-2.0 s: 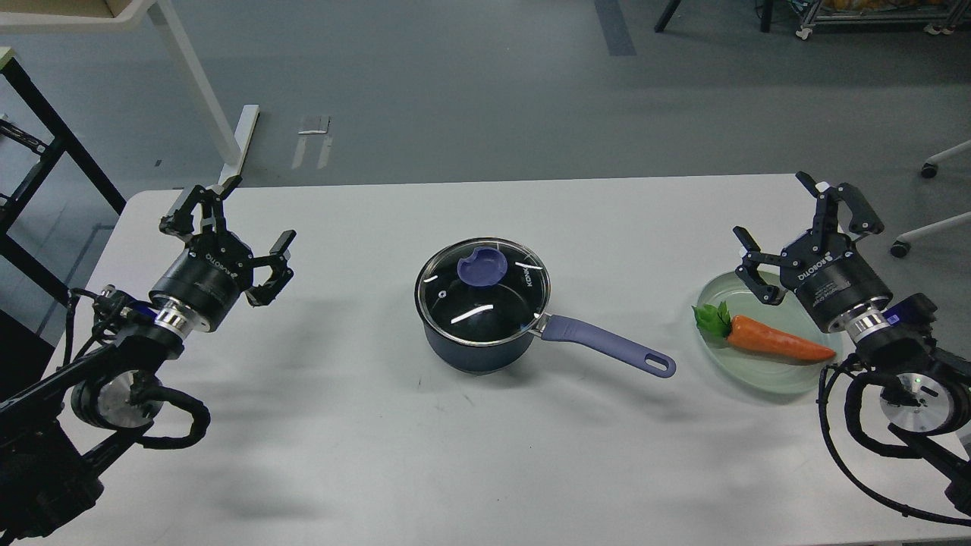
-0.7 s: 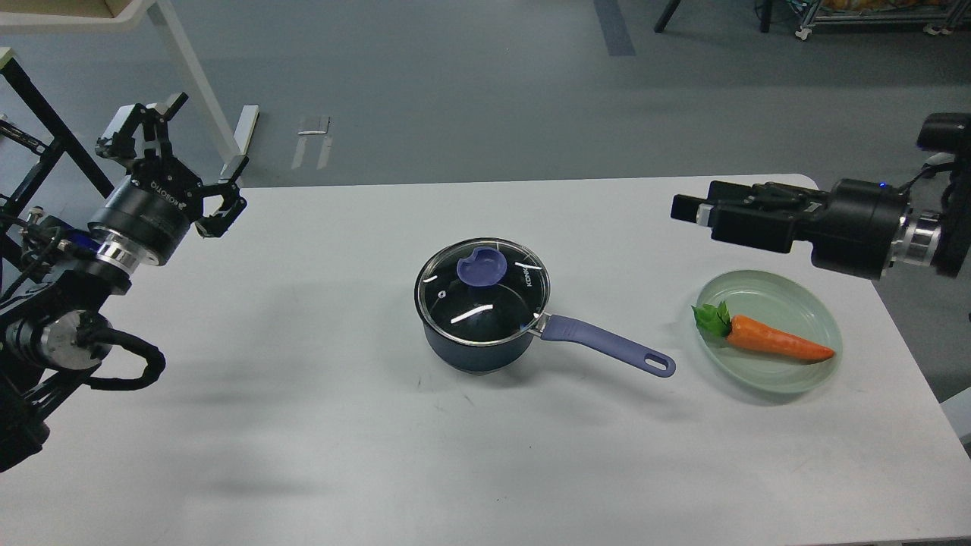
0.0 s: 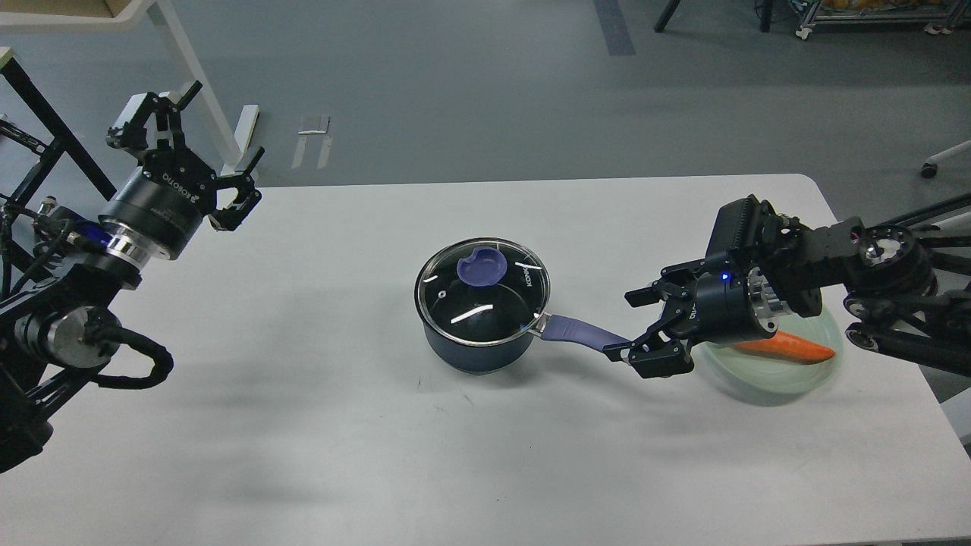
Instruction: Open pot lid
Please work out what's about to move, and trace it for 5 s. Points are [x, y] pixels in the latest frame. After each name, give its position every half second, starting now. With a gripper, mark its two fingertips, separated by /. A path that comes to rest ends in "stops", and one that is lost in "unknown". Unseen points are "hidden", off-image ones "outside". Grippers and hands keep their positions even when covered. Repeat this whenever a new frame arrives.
glass lid with purple knob: [482, 291] [482, 291] [482, 291] [482, 291] [482, 291] [482, 291] [482, 291] [481, 289] [473, 274] [464, 259] [366, 231]
robot's left gripper: [191, 84]/[250, 143] [196, 85]/[256, 144] [198, 84]/[257, 143] [299, 79]/[320, 136] [486, 257]/[452, 213] [498, 282]/[470, 228] [513, 287]/[483, 237] [510, 290]/[479, 246] [509, 283]/[494, 262] [499, 260]/[487, 243] [361, 215]/[348, 195]
robot's right gripper: [608, 352]/[626, 307] [606, 368]/[618, 336] [611, 370]/[619, 350] stops

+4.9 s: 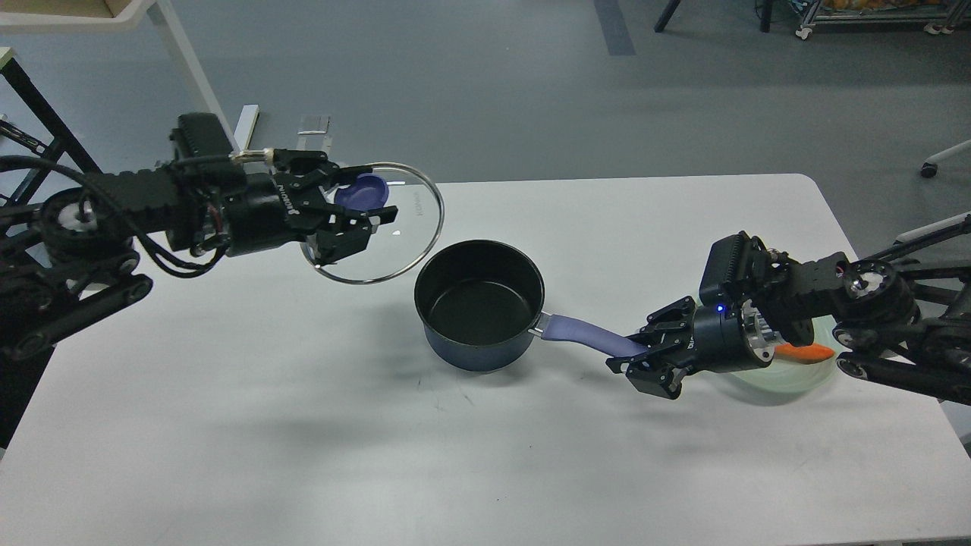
glass lid with purple knob: [373, 223] [303, 300] [252, 364] [251, 372] stops
robot's left gripper: [387, 205]/[374, 185] [271, 322]/[259, 302] [269, 350]/[255, 329] [268, 375]/[236, 328] [268, 280]/[225, 243] [192, 65]/[193, 121] [175, 60]/[218, 121] [177, 76]/[222, 136] [183, 88]/[227, 147] [206, 106]/[248, 163] [225, 110]/[267, 167]
robot's right gripper: [611, 368]/[618, 351] [609, 368]/[616, 350] [610, 367]/[617, 349] [610, 368]/[617, 349] [610, 367]/[617, 349] [611, 367]/[618, 348] [611, 367]/[618, 348] [622, 366]/[643, 316] [667, 141]/[704, 138] [805, 18]/[774, 85] [747, 106]/[698, 164]

